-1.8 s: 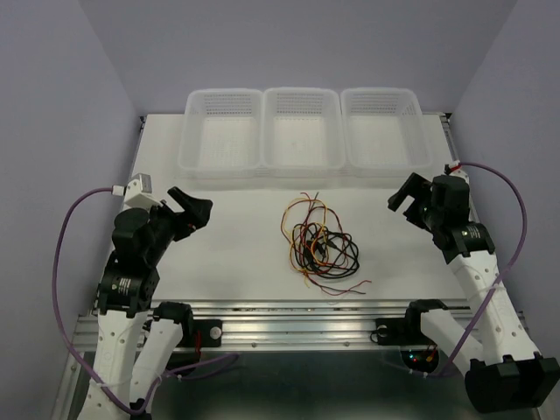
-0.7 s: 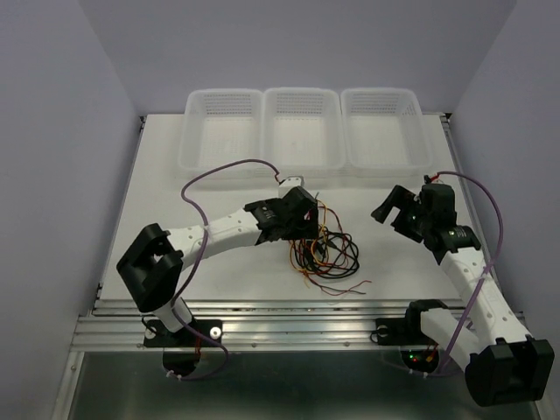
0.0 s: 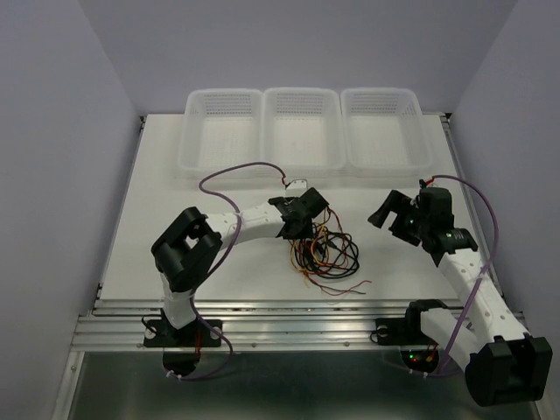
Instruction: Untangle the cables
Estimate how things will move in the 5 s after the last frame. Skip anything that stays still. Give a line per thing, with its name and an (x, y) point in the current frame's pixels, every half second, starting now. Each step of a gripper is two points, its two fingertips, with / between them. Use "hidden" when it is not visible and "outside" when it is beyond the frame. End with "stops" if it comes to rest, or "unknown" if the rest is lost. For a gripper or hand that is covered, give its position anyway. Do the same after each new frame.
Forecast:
thin red wire: (326, 242) (320, 239) (313, 220) (308, 174) (301, 157) (293, 150) (294, 151) (310, 139) (323, 122) (315, 152) (309, 179)
thin black wire: (326, 244) (320, 240) (314, 221) (311, 170) (304, 150) (295, 142) (295, 142) (308, 138) (322, 123) (314, 153) (309, 179)
thin yellow wire: (309, 236) (308, 231) (301, 224) (293, 194) (286, 182) (280, 177) (276, 179) (274, 229) (270, 239) stops
red wire twisted with yellow: (312, 241) (311, 236) (303, 229) (293, 201) (287, 188) (282, 182) (280, 184) (279, 232) (280, 244) stops
thick black coiled cable: (326, 251) (322, 250) (311, 249) (306, 248) stops
robot's left gripper: (295, 234)/(305, 233) (298, 220)/(298, 220) (297, 197)/(297, 197) (299, 125)/(299, 125) (265, 56)/(265, 56) (272, 88)/(272, 88) (267, 90)/(267, 90) (224, 177)/(252, 166) (232, 232)/(256, 220) (263, 222)/(290, 220) (263, 207)/(290, 203)
robot's right gripper: (369, 218)/(392, 230) (344, 233)/(368, 238) (333, 227)/(356, 231) (334, 192)/(356, 192) (333, 186)/(353, 177) (305, 207)/(320, 191) (311, 183)/(311, 183) (337, 122)/(337, 122) (329, 116)/(329, 116) (317, 172)/(318, 172) (320, 171)/(321, 171)

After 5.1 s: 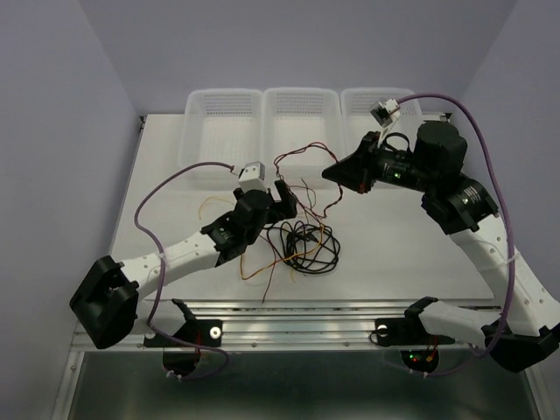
thin red wire: (310, 181) (317, 192) (296, 199) (285, 207) (295, 219) stops
thin black wire: (310, 182) (316, 192) (294, 199) (283, 207) (293, 219) stops
robot's left gripper: (268, 202)/(295, 199) (294, 196)/(294, 196) (281, 210)/(281, 210) (262, 220)/(262, 220) (259, 230)/(259, 230) (260, 228)/(260, 228) (264, 230)/(264, 230) (267, 231)/(267, 231) (267, 232)/(267, 232) (266, 233)/(266, 233) (259, 244)/(280, 230)
robot's right gripper: (322, 172)/(322, 171) (326, 162)/(326, 162) (310, 166)/(326, 163) (311, 223)/(325, 206) (328, 180)/(357, 169) (305, 227)/(320, 205) (286, 256)/(293, 238) (280, 256)/(283, 247) (280, 256)/(281, 253) (281, 255)/(281, 255) (282, 240)/(282, 240)

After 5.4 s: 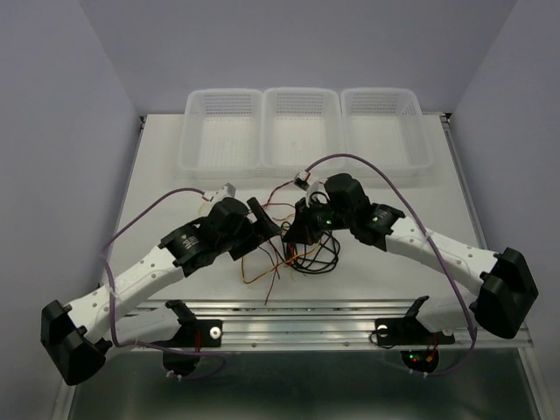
thin red wire: (293, 215) (289, 208) (286, 206) (287, 205) (288, 202) (290, 198) (300, 185) (316, 179) (328, 184) (327, 187) (328, 191)
thin black wire: (289, 217) (284, 215) (281, 215) (282, 215) (283, 209) (284, 205) (292, 205) (289, 204) (285, 168) (264, 156) (250, 150)
robot's left gripper: (256, 245)/(280, 230) (244, 253)/(267, 242) (239, 249)/(262, 234) (244, 227)/(260, 212) (248, 224)/(265, 211) (254, 210)/(256, 209) (260, 205)/(260, 205) (270, 234)/(270, 234) (226, 136)/(226, 136) (192, 57)/(192, 57) (159, 91)/(159, 91)
robot's right gripper: (283, 238)/(283, 238) (277, 225)/(277, 225) (273, 219)/(273, 219) (271, 219)/(271, 219) (270, 206)/(270, 206) (275, 194)/(275, 194) (289, 173)/(289, 173) (360, 123)/(360, 123) (365, 173)/(365, 173) (371, 194)/(371, 194) (401, 203)/(401, 203)

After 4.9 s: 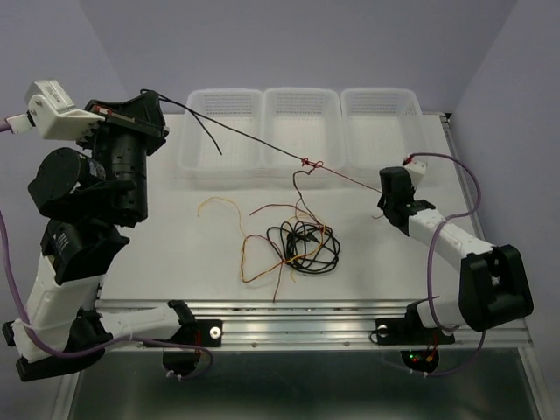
thin red wire: (325, 190) (334, 193) (316, 187) (316, 197) (312, 193) (313, 190) (337, 144) (394, 109) (428, 104) (410, 121) (387, 123)
thin black wire: (247, 150) (266, 151) (295, 162) (301, 171) (297, 171) (299, 171) (310, 176) (305, 159) (276, 148) (250, 162) (266, 177)
robot's left gripper: (155, 90)/(155, 90) (172, 82)/(172, 82) (292, 118)/(292, 118) (286, 115)/(286, 115) (287, 116)/(287, 116) (290, 120)/(290, 120) (279, 197)/(279, 197) (216, 202)/(216, 202) (143, 168)/(143, 168) (112, 178)/(112, 178) (183, 215)/(204, 196)
robot's right gripper: (394, 199)/(394, 199) (405, 212)/(405, 212) (346, 209)/(367, 211) (348, 189)/(372, 187) (328, 200)/(349, 187) (330, 182)/(330, 182) (373, 74)/(373, 74) (453, 29)/(453, 29) outside (547, 43)/(547, 43) (414, 77)/(414, 77)

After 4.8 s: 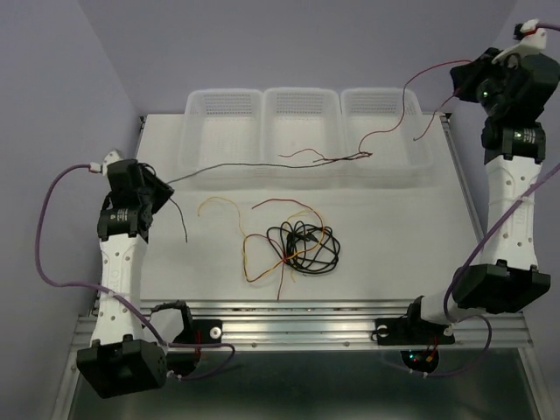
thin red wire: (391, 123) (378, 123) (382, 139) (386, 145) (375, 144) (364, 149) (364, 175) (410, 202) (430, 193) (423, 120) (406, 85)
thin black wire: (253, 171) (291, 187) (290, 197) (280, 209) (260, 217) (234, 218) (191, 202) (172, 195) (181, 194) (179, 222) (179, 220)
robot's left gripper: (161, 196)/(169, 186) (202, 212)/(227, 197) (309, 179)/(336, 192) (346, 191)/(366, 211) (357, 200)/(357, 200) (275, 184)/(275, 184) (185, 171)/(185, 171) (149, 158)/(149, 158) (178, 169)/(178, 169) (192, 184)/(192, 184) (193, 184)/(193, 184)
robot's right gripper: (453, 68)/(453, 68) (405, 70)/(405, 70) (408, 81)/(408, 81) (401, 85)/(401, 85) (400, 81)/(400, 81) (418, 117)/(418, 117) (448, 168)/(448, 168) (453, 177)/(453, 177) (434, 139)/(434, 139) (475, 9)/(475, 9) outside

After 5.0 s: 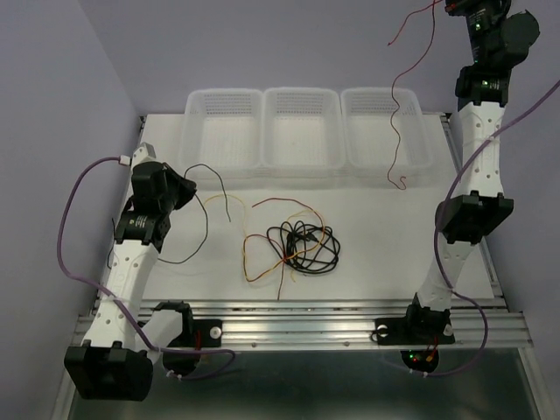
thin red wire: (406, 83) (398, 113) (388, 147) (385, 157) (385, 157) (384, 149) (381, 139) (377, 133) stops
thin black wire: (179, 220) (179, 224) (178, 226) (178, 226) (178, 226) (178, 226) (178, 225) (178, 224) (223, 199) (265, 165) (270, 156)
robot's left gripper: (193, 184)/(193, 184) (195, 190)/(195, 190) (195, 190)/(195, 190) (196, 192)/(196, 192) (195, 191)/(195, 191) (195, 191)/(195, 191) (194, 190)/(194, 190) (197, 190)/(197, 190) (246, 166)/(246, 166) (267, 101)/(267, 101) (271, 92)/(271, 92)
robot's right gripper: outside (405, 51)/(405, 51) (385, 93)/(410, 101) (369, 163)/(396, 170) (369, 177)/(383, 181) (382, 165)/(382, 165) (393, 92)/(393, 92) (356, 122)/(383, 124) (290, 174)/(297, 152) (276, 221)/(286, 200) (252, 220)/(266, 203)

